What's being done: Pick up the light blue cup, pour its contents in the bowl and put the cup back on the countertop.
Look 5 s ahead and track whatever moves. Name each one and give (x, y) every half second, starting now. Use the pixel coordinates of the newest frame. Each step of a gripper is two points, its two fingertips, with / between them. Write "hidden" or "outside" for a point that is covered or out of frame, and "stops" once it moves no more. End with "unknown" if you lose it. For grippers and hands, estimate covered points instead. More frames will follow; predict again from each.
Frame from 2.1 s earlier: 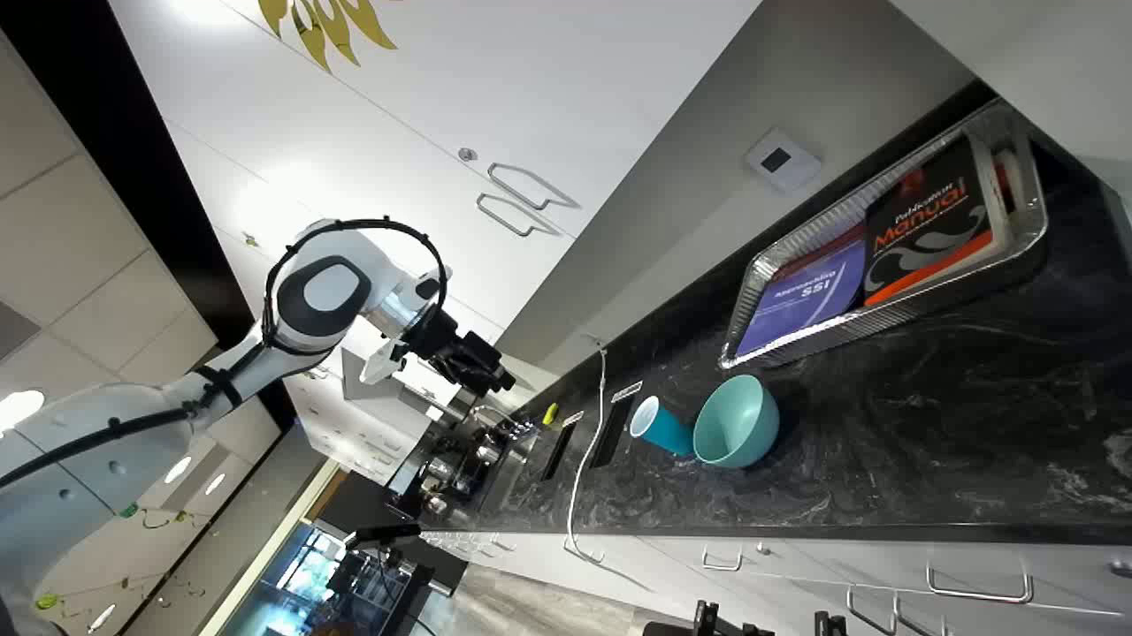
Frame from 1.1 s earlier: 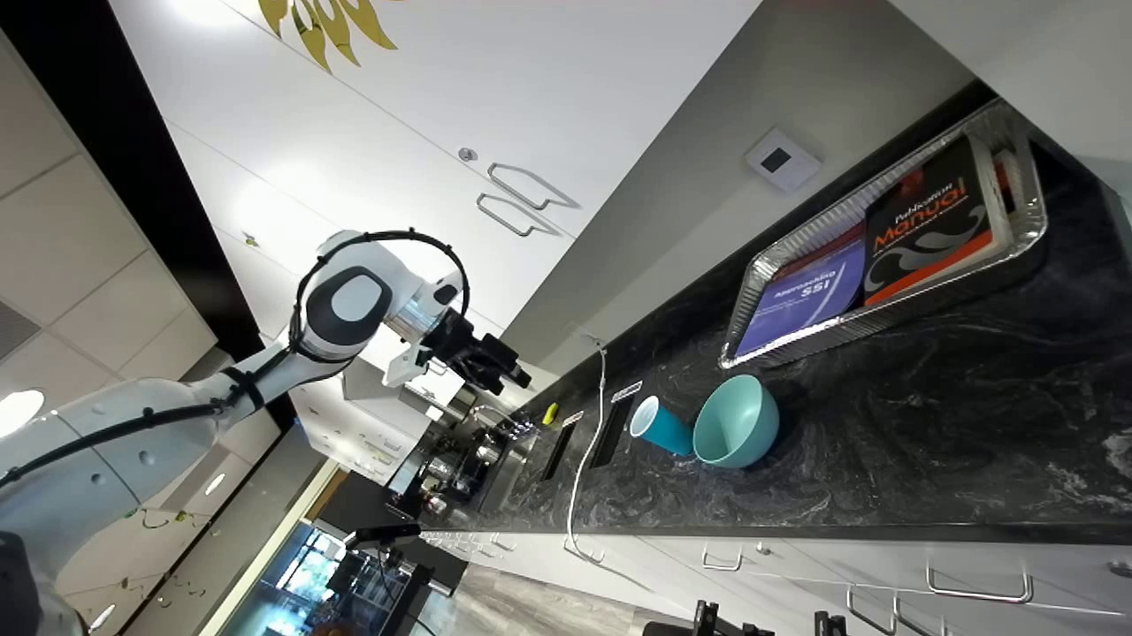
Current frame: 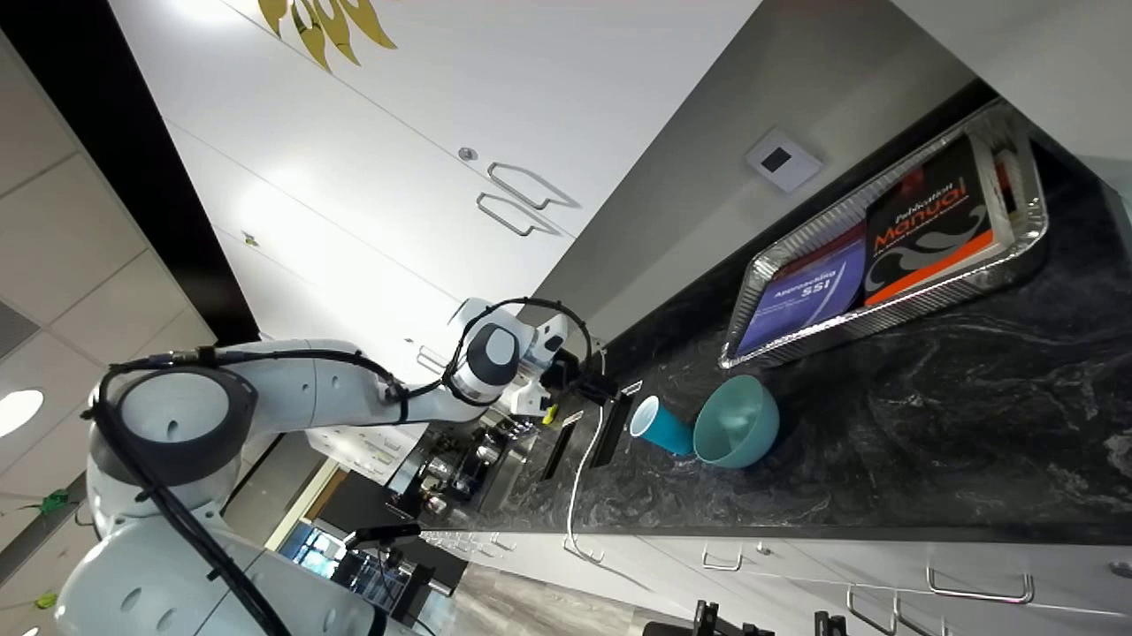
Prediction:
light blue cup: (663, 428) (663, 428) (663, 428) (663, 428) (663, 428) (663, 427) (665, 424) (658, 424) (643, 411) (640, 374) (661, 353)
gripper: (627, 401)/(604, 401) (634, 409)/(612, 410) (637, 411)/(614, 414) (652, 406)/(628, 407) (667, 405)/(643, 405) (683, 412)/(664, 411) (679, 418)/(673, 418) (665, 419)/(664, 419) (641, 407)/(640, 407) (632, 373)/(632, 373) (647, 352)/(647, 352)

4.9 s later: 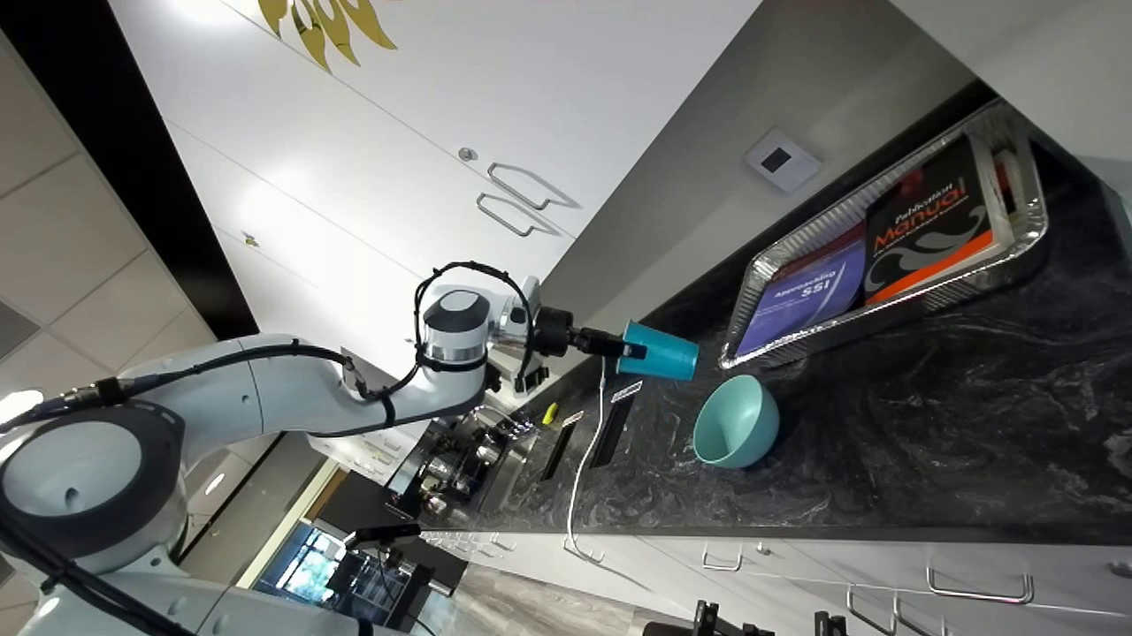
light blue cup: (658, 352) (680, 363) (690, 359) (697, 353) (708, 359) (717, 362) (717, 367) (716, 371) (709, 369) (703, 368) (700, 366)
gripper: (645, 353)/(645, 352) (663, 361)/(664, 361) (667, 364)/(667, 364) (676, 352)/(677, 352) (684, 360)/(685, 360) (691, 358)/(693, 359) (692, 367)/(694, 367) (689, 372)/(691, 372) (681, 374)/(684, 374) (675, 371)/(678, 371) (671, 366)/(674, 366)

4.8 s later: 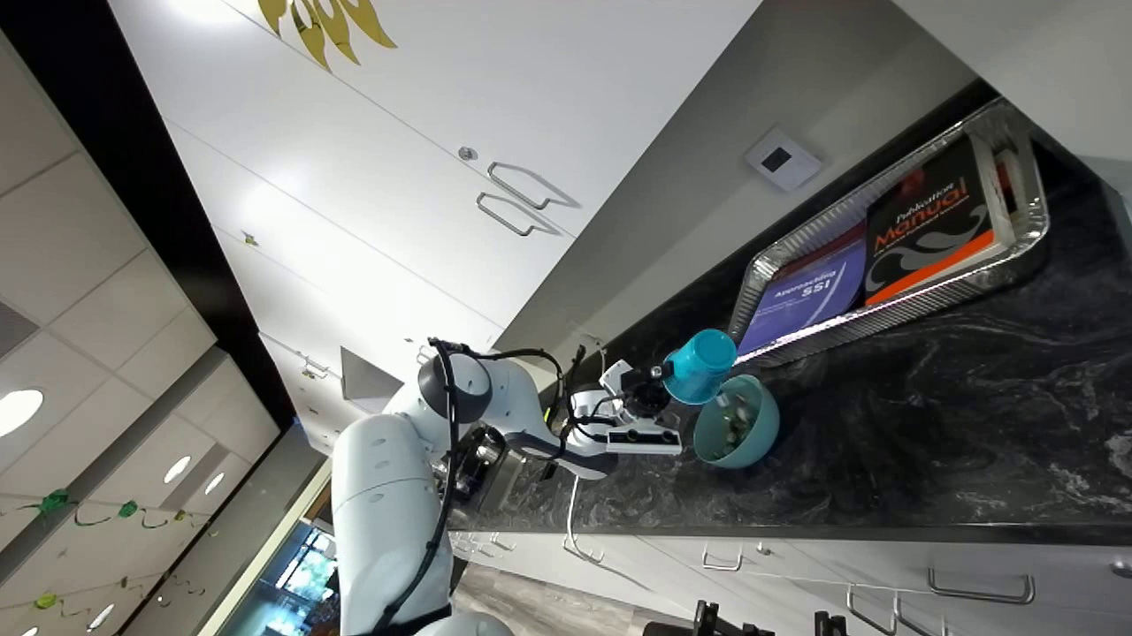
light blue cup: (699, 367) (703, 364) (706, 360) (714, 357) (710, 361) (707, 369) (727, 367) (747, 368) (769, 379) (791, 384) (801, 386)
gripper: (672, 368)/(675, 368) (670, 363)/(673, 363) (675, 358)/(678, 359) (690, 350)/(693, 351) (687, 352)/(688, 353) (687, 365)/(688, 365) (710, 365)/(710, 365) (733, 370)/(732, 369) (757, 383)/(757, 382) (784, 386)/(783, 385) (795, 390)/(788, 383)

